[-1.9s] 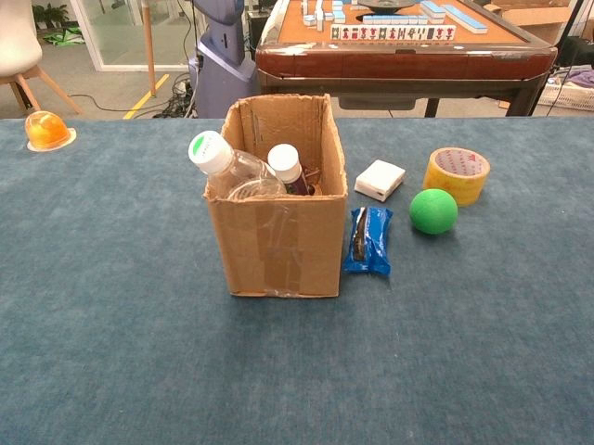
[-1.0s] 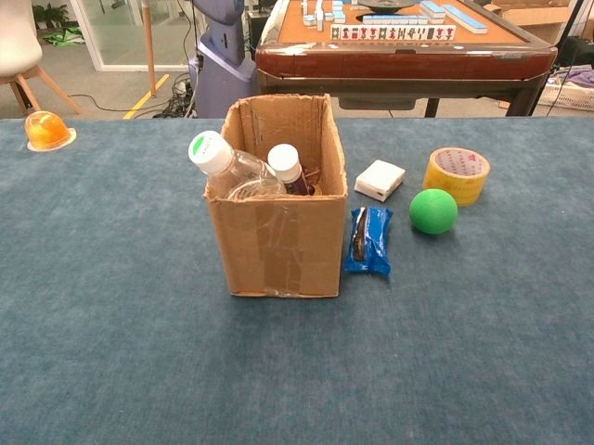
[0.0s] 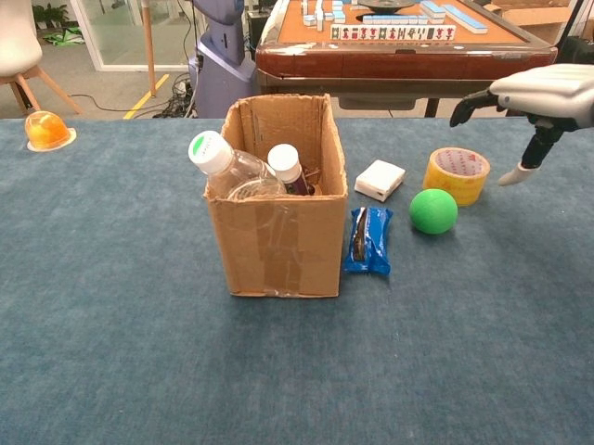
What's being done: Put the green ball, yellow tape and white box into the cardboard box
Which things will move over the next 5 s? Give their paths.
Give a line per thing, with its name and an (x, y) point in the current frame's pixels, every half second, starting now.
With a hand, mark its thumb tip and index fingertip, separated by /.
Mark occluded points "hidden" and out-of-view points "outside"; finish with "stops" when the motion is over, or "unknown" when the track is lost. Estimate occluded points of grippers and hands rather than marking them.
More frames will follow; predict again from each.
green ball: (433, 211) (433, 211) (433, 211) (435, 209) (440, 199) (428, 116) (365, 81) (302, 95) (271, 159) stops
five-fingered robot hand: (500, 182)/(453, 124) (466, 210)/(417, 161) (456, 224)/(411, 187) (451, 230)/(413, 195) (453, 218)/(418, 183) (438, 141)/(407, 96) (374, 108)/(344, 57) (315, 118)/(277, 57) (343, 113)/(287, 10) (463, 123)/(429, 67) (505, 159)/(477, 113)

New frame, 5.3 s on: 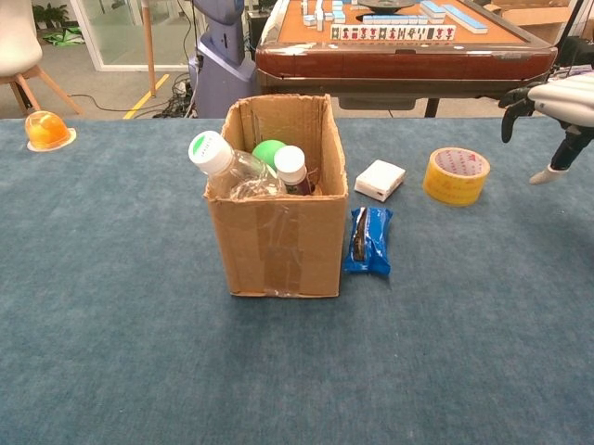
yellow tape roll: (457, 176) (457, 176) (456, 175) (455, 169) (455, 145) (427, 85) (352, 54) (301, 107) (278, 150) stops
five-fingered robot hand: (531, 181)/(506, 141) (490, 187)/(472, 156) (471, 190)/(460, 167) (469, 188)/(461, 169) (467, 167)/(460, 145) (441, 111)/(435, 83) (372, 83)/(361, 51) (335, 109)/(297, 44) (352, 120)/(299, 33) (421, 114)/(378, 39) (445, 141)/(410, 84)

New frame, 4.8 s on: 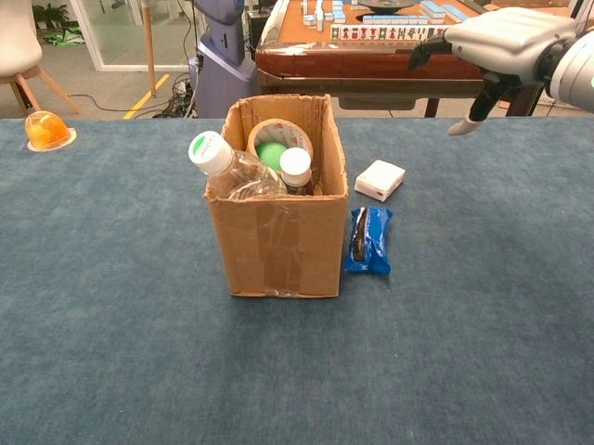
small white box: (380, 180) (380, 180) (380, 180) (380, 180) (380, 180) (380, 180) (383, 174) (378, 126) (357, 61) (320, 74) (291, 123)
five-fingered robot hand: (449, 132)/(411, 68) (439, 156)/(408, 108) (408, 170)/(381, 126) (394, 182)/(367, 146) (392, 188)/(367, 156) (390, 194)/(368, 165) (390, 189)/(377, 161) (386, 143)/(373, 110) (366, 84)/(353, 40) (331, 93)/(312, 43) (313, 111)/(274, 41)

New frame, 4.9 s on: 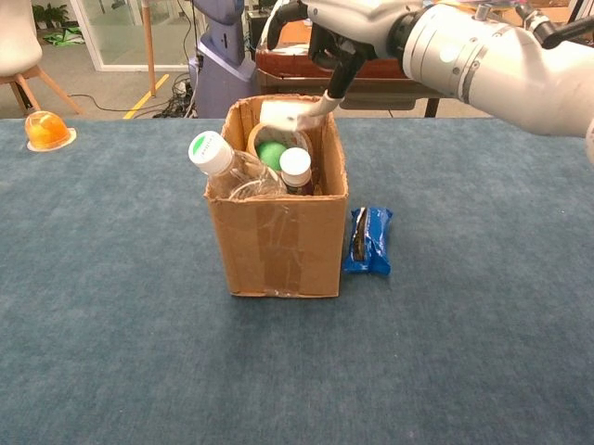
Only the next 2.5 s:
small white box: (291, 115) (291, 146) stops
five-fingered robot hand: (308, 113)/(271, 48) (356, 99)/(314, 23) (471, 83)/(447, 32) outside outside outside

